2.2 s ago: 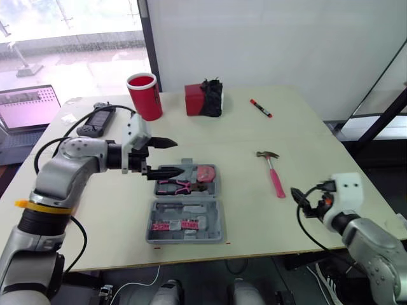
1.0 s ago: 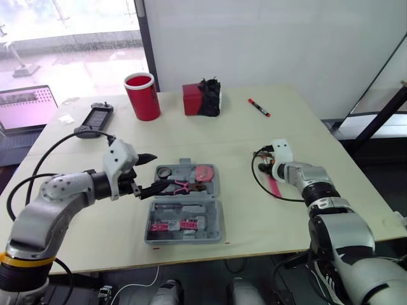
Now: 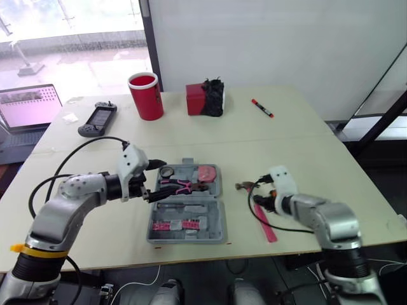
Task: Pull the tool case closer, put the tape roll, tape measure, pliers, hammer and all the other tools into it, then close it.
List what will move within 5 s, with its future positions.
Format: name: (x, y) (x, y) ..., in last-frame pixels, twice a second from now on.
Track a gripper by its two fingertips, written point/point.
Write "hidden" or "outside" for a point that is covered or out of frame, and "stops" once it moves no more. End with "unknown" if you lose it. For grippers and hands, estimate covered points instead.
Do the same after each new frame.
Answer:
pink-handled hammer: (258, 210) (258, 210) (259, 213) (260, 216) (260, 211) (257, 195) (255, 188) (256, 187) (232, 183) (203, 196) (200, 208)
pink-handled screwdriver: hidden (74, 198) (74, 198) (74, 198) (77, 196) (80, 195) (79, 195) (76, 196) (81, 194) (89, 189) (88, 190)
grey tool case: (185, 203) (185, 203) (185, 203) (185, 203) (186, 203) (189, 203) (188, 203) (186, 203) (189, 203) (194, 203) (194, 203)
left gripper: (167, 163)/(177, 189) (157, 170)/(170, 194) (156, 169)/(169, 194) (155, 168)/(168, 194) (159, 168)/(172, 194) (163, 167)/(175, 194) (164, 167)/(177, 194) (164, 168)/(176, 194) (147, 176)/(161, 199) (119, 202)/(136, 222) (111, 211)/(131, 230)
right gripper: (252, 198)/(259, 195) (254, 192)/(247, 176) (258, 202)/(256, 189) (263, 212)/(264, 202) (266, 215)/(270, 210) (259, 204)/(266, 197) (252, 197)/(264, 190) (256, 195)/(265, 190) (238, 192)/(243, 187) (211, 202)/(214, 196) (209, 211)/(211, 205)

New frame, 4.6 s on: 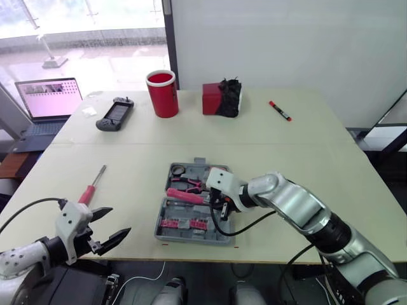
pink-handled hammer: (198, 200) (200, 210) (197, 212) (192, 212) (187, 212) (187, 214) stops
left gripper: (114, 208)/(132, 227) (111, 212)/(131, 230) (111, 214)/(132, 232) (113, 215)/(133, 234) (115, 216)/(135, 236) (115, 217)/(134, 236) (117, 215)/(136, 234) (118, 213)/(137, 232) (117, 213)/(135, 231) (79, 208)/(103, 220) (21, 224)/(54, 226)
right gripper: (206, 205)/(209, 199) (209, 212)/(212, 206) (205, 214)/(208, 208) (200, 214)/(203, 208) (195, 214)/(197, 208) (193, 216)/(197, 210) (186, 212)/(190, 207) (186, 207)/(189, 203) (192, 204)/(195, 199) (222, 199)/(231, 187) (271, 197)/(288, 184)

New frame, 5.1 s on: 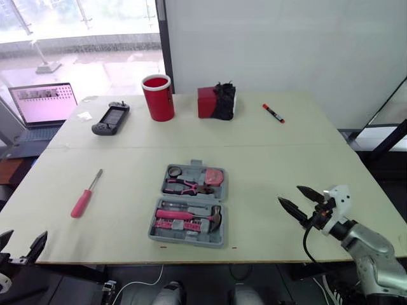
pink-handled screwdriver: (86, 194) (86, 194) (95, 187) (92, 189) (90, 190) (92, 184) (113, 186) (160, 205) (180, 221) (183, 229) (186, 231)
grey tool case: (189, 205) (189, 205) (198, 204) (195, 204) (193, 204) stops
left gripper: (14, 230)/(48, 231) (18, 232)/(53, 227) (18, 217)/(55, 212) (47, 206)/(73, 202) (76, 194)/(91, 193) (90, 181)/(100, 182) (112, 181)/(118, 185) (158, 200)/(157, 207) (177, 217)/(174, 225) (178, 224)/(176, 233) (179, 226)/(177, 235)
right gripper: (278, 197)/(296, 186) (218, 185)/(223, 157) (199, 189)/(202, 161) (196, 192)/(201, 164) (192, 195)/(201, 168) (194, 203)/(203, 177) (204, 212)/(212, 184) (223, 215)/(230, 187) (229, 215)/(238, 187) (228, 214)/(237, 187) (227, 215)/(234, 187)

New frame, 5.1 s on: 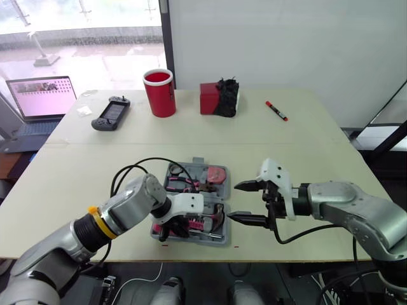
pink-handled hammer: (190, 215) (190, 215) (191, 215) (191, 215) (190, 215) (188, 215) (189, 219) (193, 224) (193, 229) stops
pink-handled screwdriver: (186, 232) (186, 234) (188, 234) (187, 234) (187, 234) (186, 235) (188, 239) (193, 245) (193, 251) stops
grey tool case: (192, 203) (190, 203) (193, 203) (192, 203) (191, 203) (189, 203) (190, 206) (194, 210) (194, 216) stops
left gripper: (179, 227)/(177, 236) (176, 222)/(187, 232) (184, 221)/(186, 226) (164, 211)/(165, 214) (145, 200)/(144, 202) (152, 195)/(151, 197) (163, 198)/(161, 201) (164, 205)/(162, 208) (163, 210)/(162, 213) (141, 206)/(140, 208) (168, 220)/(167, 223)
right gripper: (226, 215)/(234, 187) (226, 216)/(233, 187) (219, 216)/(226, 187) (230, 211)/(235, 191) (241, 205)/(243, 194) (233, 206)/(235, 201) (223, 206)/(225, 203) (220, 203)/(222, 201) (221, 209)/(223, 207) (244, 213)/(246, 207) (230, 189)/(231, 186)

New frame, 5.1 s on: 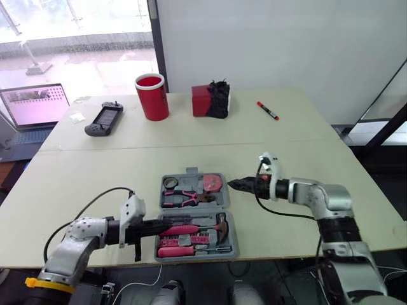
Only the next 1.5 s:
left gripper: (174, 222)/(172, 226) (176, 237)/(175, 240) (176, 237)/(174, 240) (155, 213)/(154, 215)
right gripper: (228, 184)/(228, 182) (212, 180)/(210, 177) (205, 178)/(202, 175) (214, 179)/(212, 175)

